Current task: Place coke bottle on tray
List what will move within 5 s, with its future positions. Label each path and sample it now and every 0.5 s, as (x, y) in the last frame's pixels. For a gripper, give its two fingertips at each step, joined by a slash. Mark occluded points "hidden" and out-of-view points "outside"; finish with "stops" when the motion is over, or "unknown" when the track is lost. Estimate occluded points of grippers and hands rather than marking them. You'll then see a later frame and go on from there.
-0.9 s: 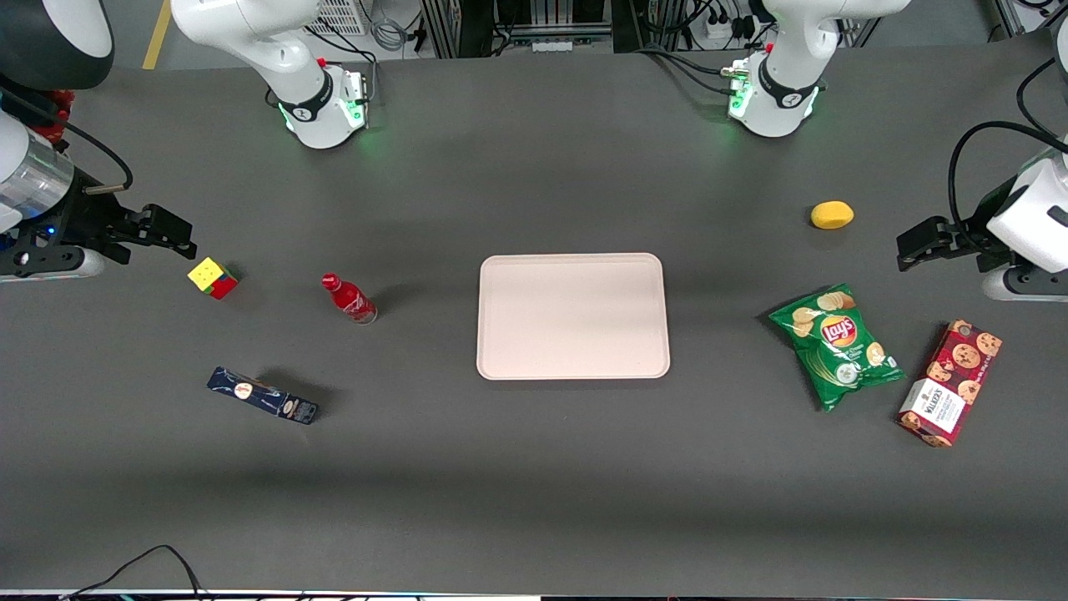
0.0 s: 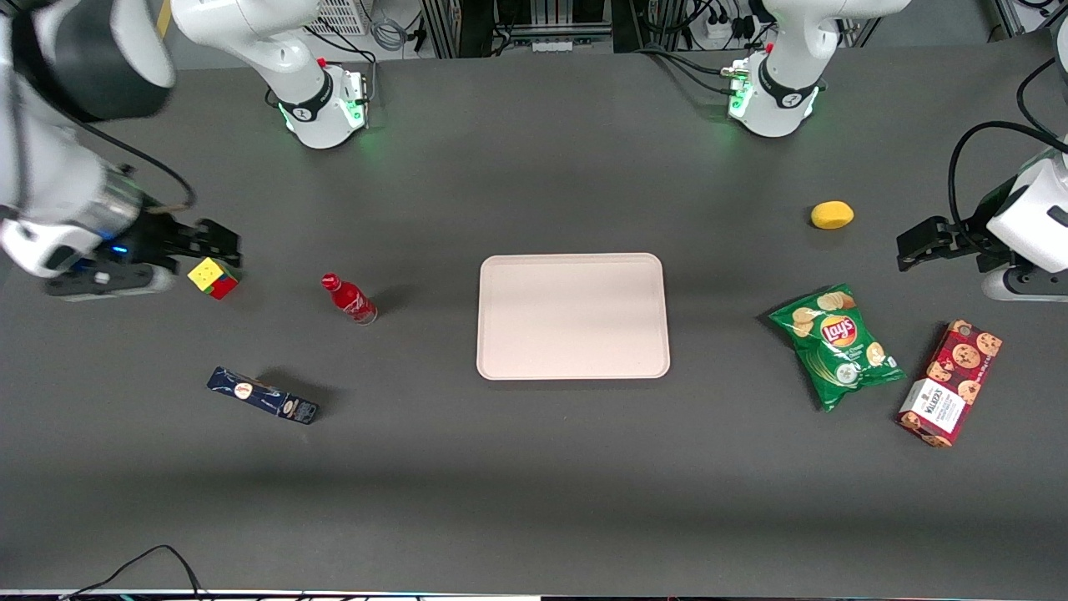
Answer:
red coke bottle: (349, 299) (349, 299) (349, 299) (349, 299) (349, 299) (350, 299) (347, 299) (325, 291) (377, 267) (471, 273) (514, 309)
gripper: (177, 269)/(236, 262) (278, 292)/(327, 286) (306, 289)/(353, 281) (310, 291)/(356, 284) (318, 290)/(352, 285) (329, 289)/(344, 287) (326, 289)/(342, 286) (296, 278)/(314, 276) (347, 248)/(368, 246) (448, 253)/(467, 252) (500, 294)/(518, 294)

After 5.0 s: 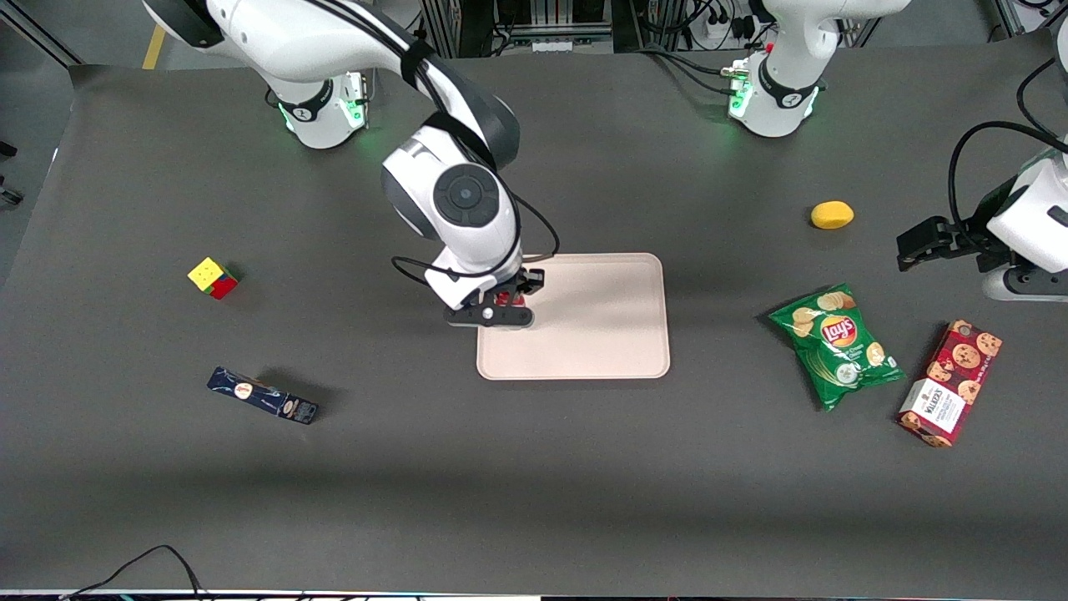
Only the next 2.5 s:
gripper: (500, 294)/(518, 294) (507, 306)/(523, 306) (493, 305)/(537, 307) (434, 317)/(489, 323) (326, 299)/(384, 300) (215, 254)/(269, 254)

